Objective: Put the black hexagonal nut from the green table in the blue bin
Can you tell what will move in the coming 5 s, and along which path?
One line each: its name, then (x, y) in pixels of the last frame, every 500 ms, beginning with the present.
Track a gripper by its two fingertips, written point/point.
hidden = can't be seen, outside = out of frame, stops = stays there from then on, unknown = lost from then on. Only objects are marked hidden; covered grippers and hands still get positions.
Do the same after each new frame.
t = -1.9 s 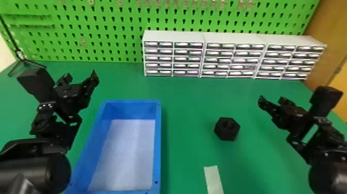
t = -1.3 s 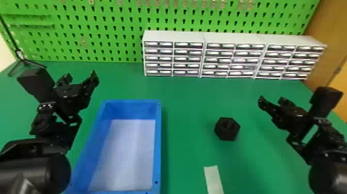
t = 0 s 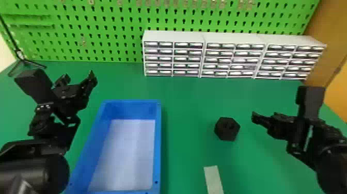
robot's right gripper: (253, 114)/(272, 114) (253, 118)/(273, 118) (253, 126)/(275, 125) (255, 125)/(276, 124) (250, 122)/(272, 121) (239, 122)/(259, 120) (237, 121)/(256, 119) (233, 121)/(251, 118) (226, 122)/(244, 118) (222, 122)/(238, 118) (215, 123)/(231, 119)

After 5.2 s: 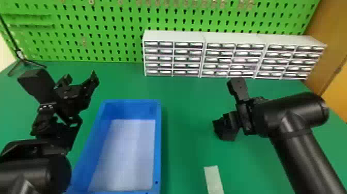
black hexagonal nut: (227, 129) (228, 130) (230, 130) (231, 131) (232, 131) (228, 132) (227, 131) (232, 123) (240, 98) (235, 72) (203, 64)
robot's right gripper: (214, 124)/(230, 120) (213, 127)/(229, 123) (214, 130)/(229, 126) (214, 132)/(229, 128) (214, 134)/(229, 130) (216, 133)/(224, 131) (217, 133)/(222, 131) (220, 127)/(224, 126) (232, 103)/(236, 102) (229, 67)/(234, 66) (195, 61)/(199, 60)

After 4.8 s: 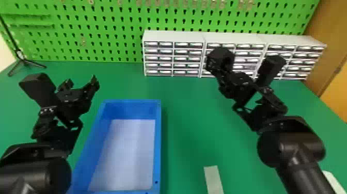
black hexagonal nut: (220, 61) (176, 68) (153, 85) (139, 97) (141, 103) (146, 109) (149, 116) (130, 118) (120, 119) stops
robot's right gripper: (211, 61)/(215, 60) (168, 70)/(172, 69) (139, 92)/(143, 90) (128, 101)/(132, 99) (124, 110)/(140, 100) (126, 119)/(143, 110) (129, 123)/(145, 115) (130, 125)/(147, 117) (131, 123)/(147, 116) (136, 117)/(152, 111) (156, 101)/(172, 98)

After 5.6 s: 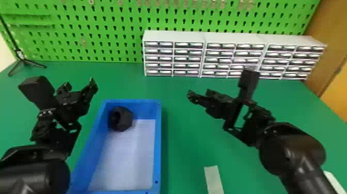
robot's left gripper: (68, 83)/(91, 79) (67, 82)/(90, 79) (66, 81)/(89, 77) (67, 79)/(90, 75) (67, 78)/(90, 74) stops
robot's right gripper: (190, 91)/(206, 91) (221, 91)/(239, 92) (244, 94)/(264, 97) (262, 96)/(282, 102) (268, 95)/(288, 101) (269, 92)/(289, 97) (267, 91)/(287, 97) stops

